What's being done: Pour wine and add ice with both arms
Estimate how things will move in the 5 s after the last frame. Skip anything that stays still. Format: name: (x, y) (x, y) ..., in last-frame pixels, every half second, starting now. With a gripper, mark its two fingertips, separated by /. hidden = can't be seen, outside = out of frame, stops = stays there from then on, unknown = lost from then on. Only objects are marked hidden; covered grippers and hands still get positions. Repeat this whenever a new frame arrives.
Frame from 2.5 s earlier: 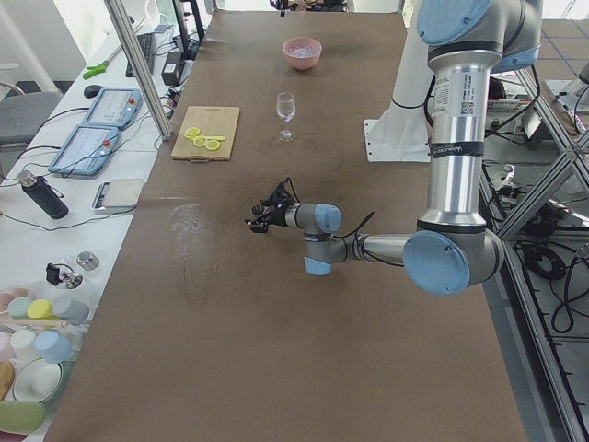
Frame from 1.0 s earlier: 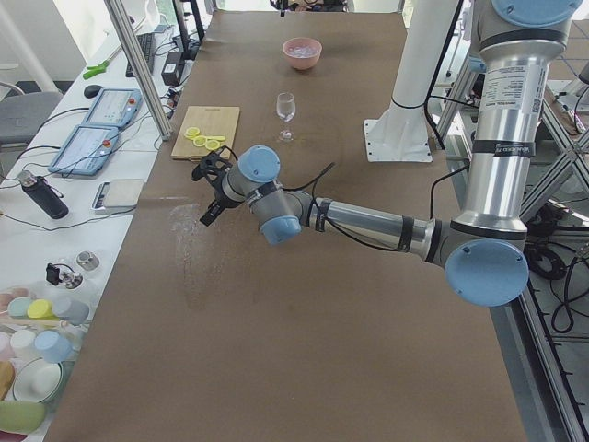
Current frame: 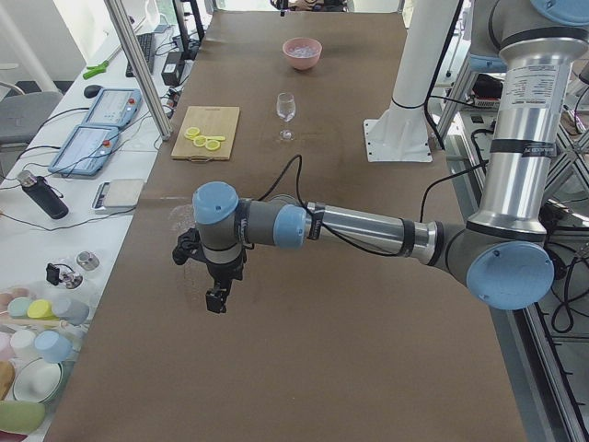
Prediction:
robot's left gripper: (222, 309)/(238, 280) (240, 320)/(249, 286) (237, 321)/(248, 288) (237, 320)/(249, 287) stops
robot's right gripper: (283, 20)/(280, 12) (282, 17)/(279, 10) (282, 19)/(280, 12) (293, 31)/(294, 25) (299, 50)/(301, 42) (299, 55)/(301, 49) (301, 55)/(302, 50) (304, 56)/(304, 52) (304, 57)/(305, 54) (304, 55)/(304, 53) (295, 50)/(295, 48)

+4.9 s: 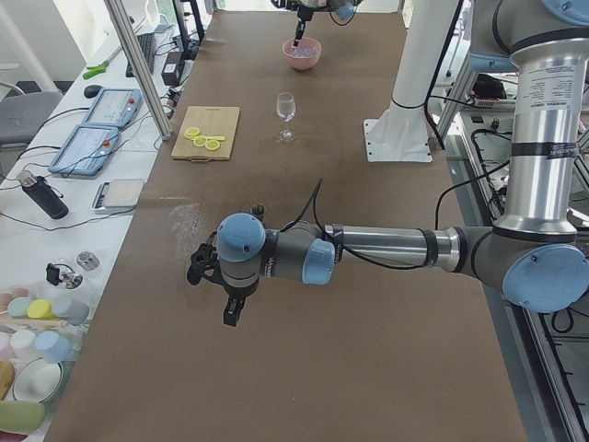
clear ice cube: (294, 47) (287, 56) (280, 64) (276, 74) (282, 85) (286, 93) (286, 96) (285, 100) (286, 108) (286, 115) (286, 115)
robot's left gripper: (235, 317)/(247, 284) (236, 318)/(248, 285) (237, 319)/(248, 286) (237, 319)/(249, 286) (238, 320)/(249, 286) (238, 320)/(249, 287) (238, 321)/(250, 287) (238, 321)/(250, 287) (238, 321)/(250, 287) (239, 321)/(250, 287) (252, 327)/(255, 292)
robot's right gripper: (297, 50)/(297, 48) (276, 54)/(276, 52) (273, 67)/(273, 64) (283, 80)/(284, 77) (289, 88)/(290, 85) (287, 95)/(287, 92) (286, 97)/(287, 94) (286, 100)/(287, 94) (288, 101)/(289, 88) (279, 88)/(282, 76) (264, 65)/(265, 53)

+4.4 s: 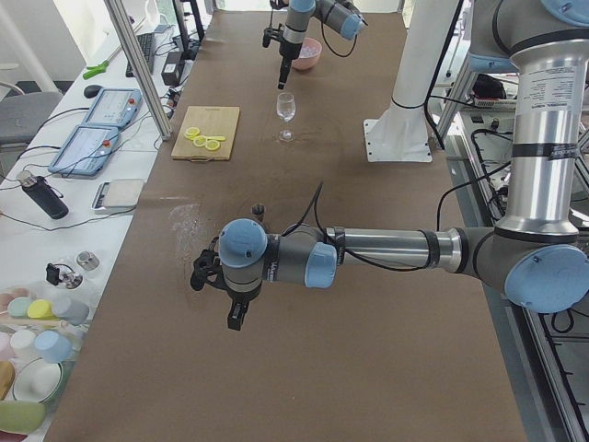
robot's left gripper: (239, 321)/(250, 287) (248, 325)/(252, 290) (269, 339)/(271, 304) (268, 332)/(270, 298) (265, 322)/(268, 290) stops
robot's right gripper: (283, 93)/(285, 80) (267, 70)/(269, 59) (261, 47)/(260, 37) (267, 28)/(264, 18) (287, 13)/(283, 4) (307, 9)/outside (308, 8)/outside (308, 8)/outside (305, 7)/outside (301, 8)/outside (299, 6)/outside

